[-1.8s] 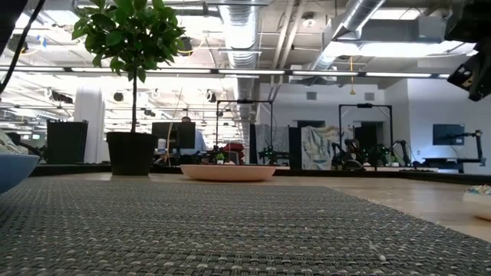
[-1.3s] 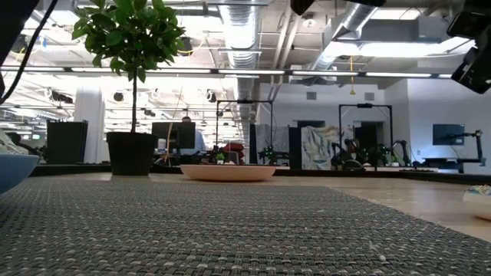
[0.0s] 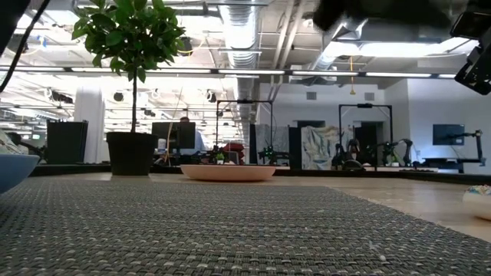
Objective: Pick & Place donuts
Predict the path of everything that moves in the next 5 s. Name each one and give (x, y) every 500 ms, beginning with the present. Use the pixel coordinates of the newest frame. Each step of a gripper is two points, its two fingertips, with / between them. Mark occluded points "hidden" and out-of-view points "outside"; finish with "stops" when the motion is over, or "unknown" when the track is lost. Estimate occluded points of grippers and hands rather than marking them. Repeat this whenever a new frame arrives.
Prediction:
white sprinkled donut: (486, 202) (486, 202) (486, 202) (486, 202) (486, 202) (487, 202) (479, 190) (433, 130) (377, 103) (304, 123) (232, 144)
robot's left gripper: (452, 4)/outside outside (481, 161)/outside (476, 189)/outside (479, 211)/outside outside outside (455, 160)/outside (354, 108)/(384, 94) (211, 129)/(232, 138) (212, 150)/(231, 148)

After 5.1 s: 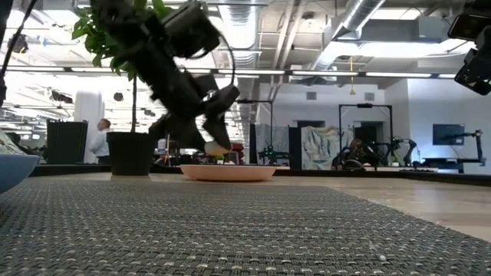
white sprinkled donut: (217, 148) (203, 165) hidden hidden hidden hidden hidden hidden hidden hidden hidden
robot's left gripper: (216, 152)/(233, 147) (203, 171)/(215, 168) (202, 170)/(220, 166) (210, 167)/(230, 157) (218, 123)/(236, 120) (237, 78)/(250, 75) (265, 52)/(265, 52) (273, 48)/(273, 48) (209, 82)/(209, 82) (141, 57)/(141, 57) (132, 65)/(132, 65)
robot's right gripper: (461, 82)/(461, 82) (460, 82)/(460, 82) (460, 82)/(460, 82) (460, 82)/(460, 82) (459, 82)/(459, 82) (443, 80)/(443, 80) (444, 80)/(444, 80) (425, 76)/(425, 76) (440, 79)/(440, 79) outside outside

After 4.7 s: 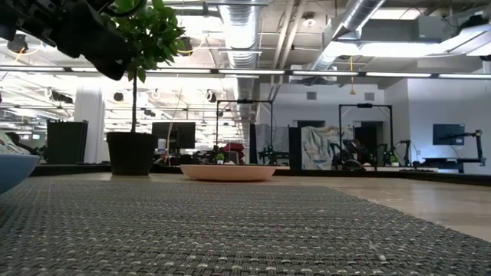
pale frosted donut: hidden hidden hidden hidden hidden hidden (301, 91) (244, 110) (230, 149) (229, 155) hidden
robot's left gripper: (137, 50)/(137, 50) (133, 68)/(133, 68) (138, 70)/(138, 70) (138, 70)/(138, 70) (138, 71)/(138, 71) (138, 70)/(138, 70) (142, 72)/(142, 72) (152, 76)/(152, 76) (155, 81)/(155, 81) stops
robot's right gripper: outside outside outside outside outside outside (283, 85)/(295, 93) (240, 115)/(248, 118) (225, 153)/(233, 154) (225, 154)/(234, 155) (231, 148)/(240, 149)

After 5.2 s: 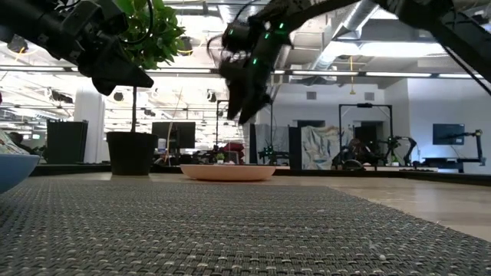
robot's left gripper: (154, 83)/(154, 83) (149, 93)/(149, 93) (148, 98)/(148, 98) (158, 61)/(158, 61) (128, 45)/(128, 45) (127, 66)/(127, 66) stops
robot's right gripper: (231, 119)/(240, 123) (249, 68)/(257, 77) (293, 63)/(297, 69) (350, 103)/(350, 103) (331, 94)/(331, 94) (323, 92)/(323, 92) (309, 90)/(309, 90) (346, 126)/(346, 126) (378, 121)/(378, 121) (391, 85)/(391, 86) (389, 68)/(389, 68)

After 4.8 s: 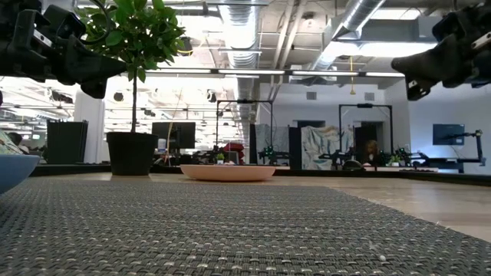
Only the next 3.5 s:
robot's right gripper: (393, 65)/(393, 65) (384, 73)/(384, 73) stops

